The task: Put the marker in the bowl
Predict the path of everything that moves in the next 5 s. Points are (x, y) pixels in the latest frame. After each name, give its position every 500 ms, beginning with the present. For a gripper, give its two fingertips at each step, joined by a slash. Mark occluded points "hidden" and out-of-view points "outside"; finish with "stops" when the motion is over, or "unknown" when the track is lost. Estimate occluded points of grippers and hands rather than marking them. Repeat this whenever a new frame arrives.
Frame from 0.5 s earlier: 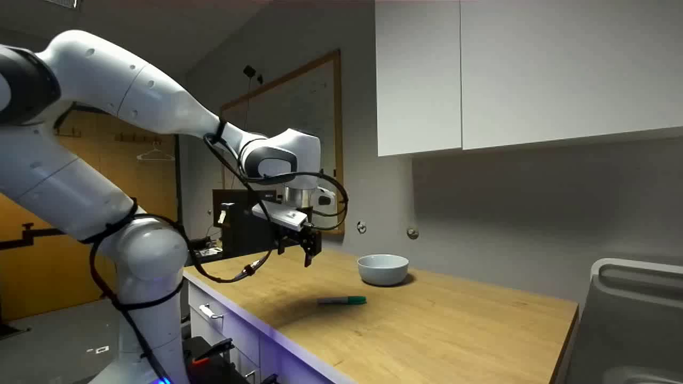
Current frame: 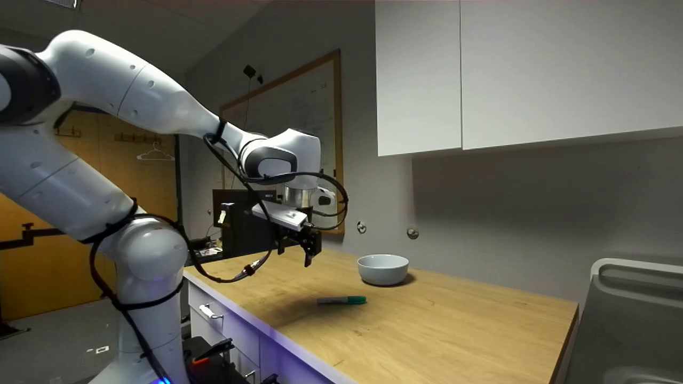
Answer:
green marker: (341, 301) (341, 301) (341, 301) (341, 301) (341, 301) (341, 301) (341, 299) (347, 290) (356, 275) (362, 251) (359, 234)
gripper: (308, 265)/(282, 254) (313, 266)/(289, 254) (337, 274)/(317, 261) (344, 295)/(332, 278) (336, 299)/(328, 283) (345, 303)/(339, 289) (351, 303)/(348, 295) (352, 300)/(351, 297) (361, 288)/(360, 285) (372, 249)/(370, 246) (365, 230)/(363, 229)

